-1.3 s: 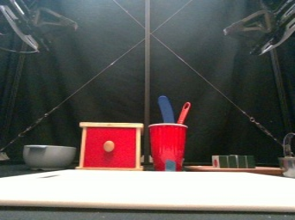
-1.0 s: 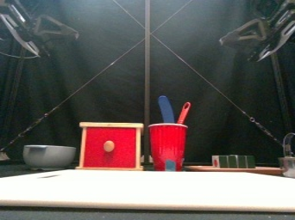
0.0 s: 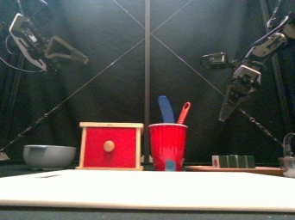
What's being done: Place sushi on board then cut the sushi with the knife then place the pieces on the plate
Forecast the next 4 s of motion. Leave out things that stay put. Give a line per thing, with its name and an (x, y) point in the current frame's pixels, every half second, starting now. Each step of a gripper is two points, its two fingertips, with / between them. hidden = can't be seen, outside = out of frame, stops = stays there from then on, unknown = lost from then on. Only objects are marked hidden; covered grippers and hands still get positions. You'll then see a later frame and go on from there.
green toy sushi roll: (233, 162) (233, 162) (233, 162) (233, 162) (233, 162) (234, 154) (237, 139) (235, 129) (220, 126)
robot's left gripper: (88, 60)/(88, 60) (87, 62)/(87, 62) (87, 64)/(86, 64) (86, 64)/(86, 64) (86, 65)/(86, 65) (85, 67)/(85, 67) (85, 67)/(85, 67) stops
robot's right gripper: (220, 113)/(220, 117) (224, 132)/(222, 131) (229, 146)/(223, 146) (234, 156)/(228, 155) (234, 161)/(228, 160) (236, 155)/(232, 156) (233, 129)/(236, 136) (228, 119)/(239, 130) (209, 114)/(229, 127)

